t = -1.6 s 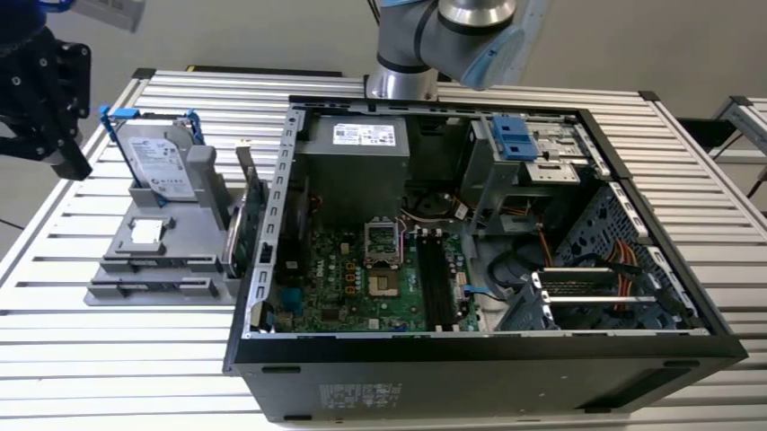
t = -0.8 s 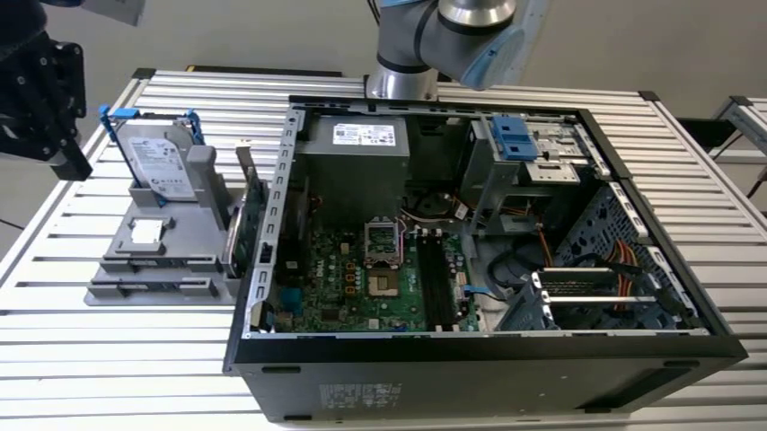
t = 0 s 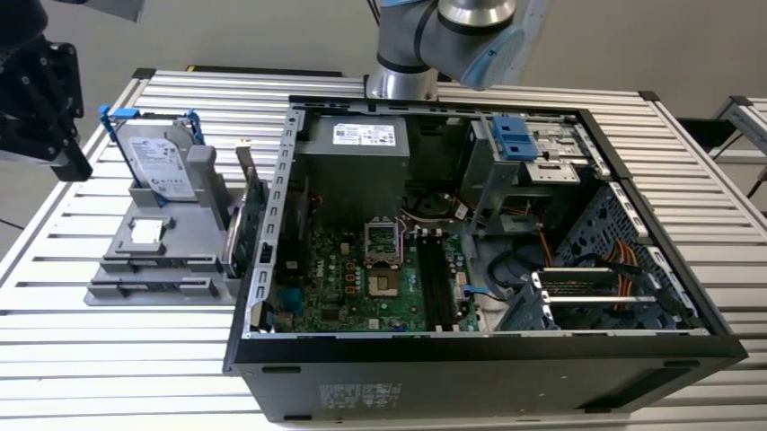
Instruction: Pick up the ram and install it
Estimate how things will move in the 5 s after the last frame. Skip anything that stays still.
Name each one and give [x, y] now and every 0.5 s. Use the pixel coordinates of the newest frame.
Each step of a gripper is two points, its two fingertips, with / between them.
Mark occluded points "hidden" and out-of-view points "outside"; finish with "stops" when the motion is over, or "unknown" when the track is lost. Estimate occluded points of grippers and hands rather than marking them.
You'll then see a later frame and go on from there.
black robot gripper: [75, 180]/[80, 174] [75, 180]/[80, 174] [75, 180]/[80, 174] [75, 181]/[79, 175] [73, 185]/[81, 170] [70, 190]/[83, 163] [67, 195]/[85, 157] [66, 198]/[86, 154] stops

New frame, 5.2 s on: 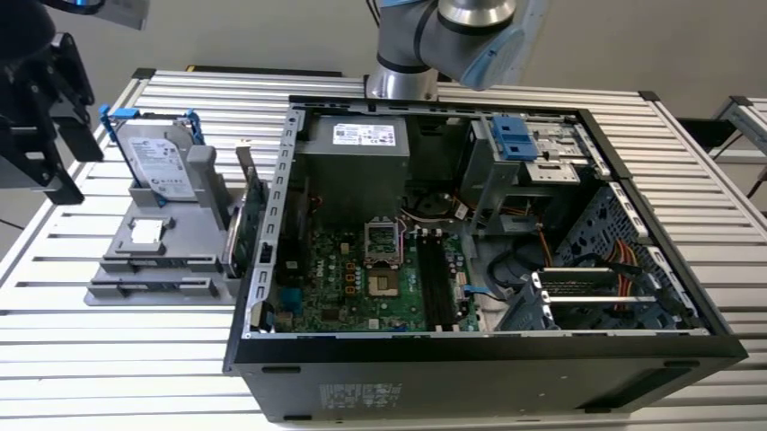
black robot gripper: [68, 202]/[90, 159] [69, 204]/[92, 161] [70, 206]/[93, 163] [71, 207]/[93, 164] [72, 209]/[95, 166] [74, 210]/[96, 167] [75, 213]/[98, 169] [75, 214]/[99, 171] [77, 216]/[101, 174] stops

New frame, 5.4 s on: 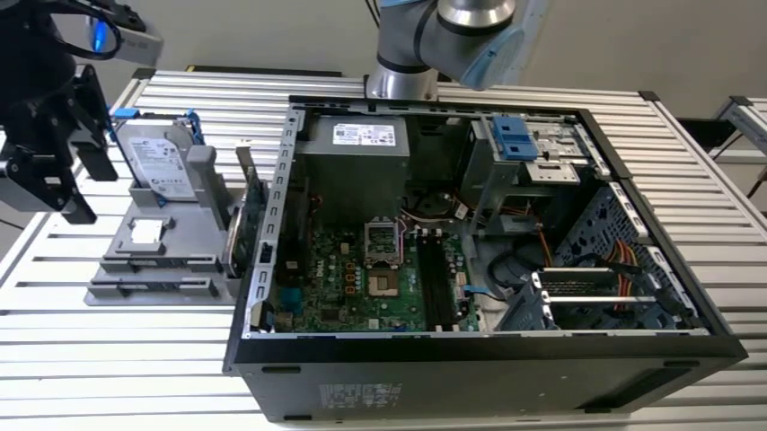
black robot gripper: [81, 223]/[105, 180] [83, 224]/[107, 181] [84, 226]/[108, 183] [85, 227]/[109, 184] [86, 229]/[110, 186] [88, 230]/[112, 187] [89, 231]/[113, 188] [90, 232]/[114, 190] stops

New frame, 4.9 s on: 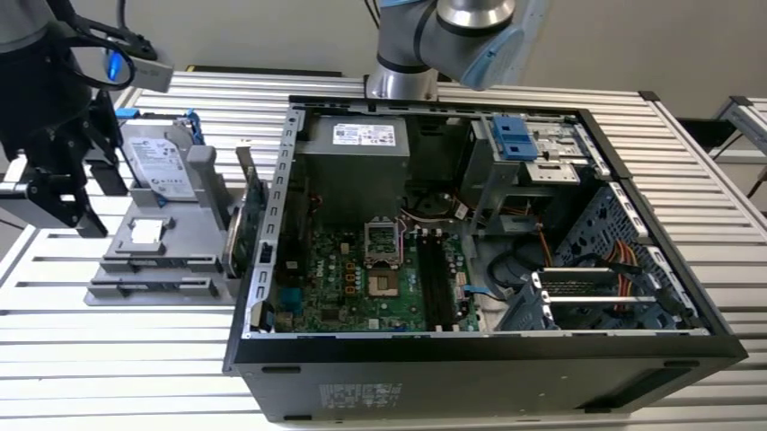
black robot gripper: [93, 236]/[116, 194] [95, 238]/[118, 196] [97, 239]/[119, 198] [98, 241]/[119, 199] [99, 243]/[121, 201] [101, 245]/[123, 204] [103, 247]/[124, 206] [105, 249]/[126, 208] [107, 251]/[127, 210] stops

